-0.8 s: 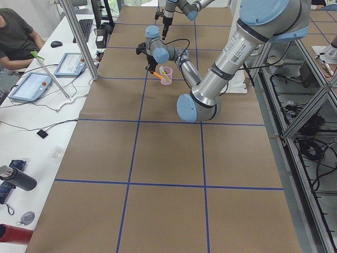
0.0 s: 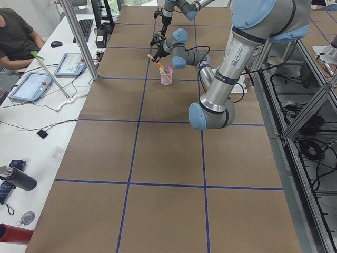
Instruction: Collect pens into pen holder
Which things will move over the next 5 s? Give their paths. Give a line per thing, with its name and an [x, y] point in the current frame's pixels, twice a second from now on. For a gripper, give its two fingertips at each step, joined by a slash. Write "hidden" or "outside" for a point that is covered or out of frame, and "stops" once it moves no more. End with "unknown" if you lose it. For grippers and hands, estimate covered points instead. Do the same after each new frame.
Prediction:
orange pen: [155, 62] [163, 63] [163, 64] [164, 66] [165, 71] hidden hidden hidden [165, 73] stops
robot's left gripper: [153, 61]/[153, 59] [161, 63]/[162, 61] [162, 62]/[163, 61] [161, 65]/[162, 63] [161, 67]/[163, 60] [161, 74]/[165, 63] [158, 98]/[162, 86] [150, 130]/[155, 117] [144, 162]/[150, 148] [142, 164]/[145, 148] [142, 166]/[145, 149]
robot's right gripper: [162, 40]/[164, 37] [162, 40]/[164, 37] [162, 40]/[164, 37] [162, 40]/[164, 37] [162, 40]/[164, 37] [161, 39]/[163, 36] [159, 29]/[160, 26] [158, 15]/[158, 13] [162, 8]/[162, 6] [162, 10]/[162, 8] [159, 6]/[159, 3]

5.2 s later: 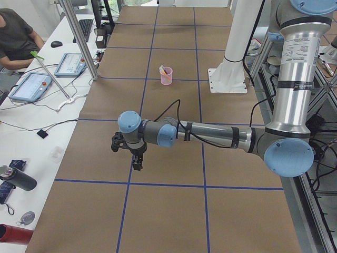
robot's left gripper: [140, 168]/[145, 151] [139, 169]/[143, 152] [141, 173]/[143, 156] [138, 178]/[140, 160] [136, 180]/[140, 162] [135, 177]/[139, 159] [138, 173]/[142, 155] [139, 176]/[142, 158] [138, 174]/[142, 156] stops

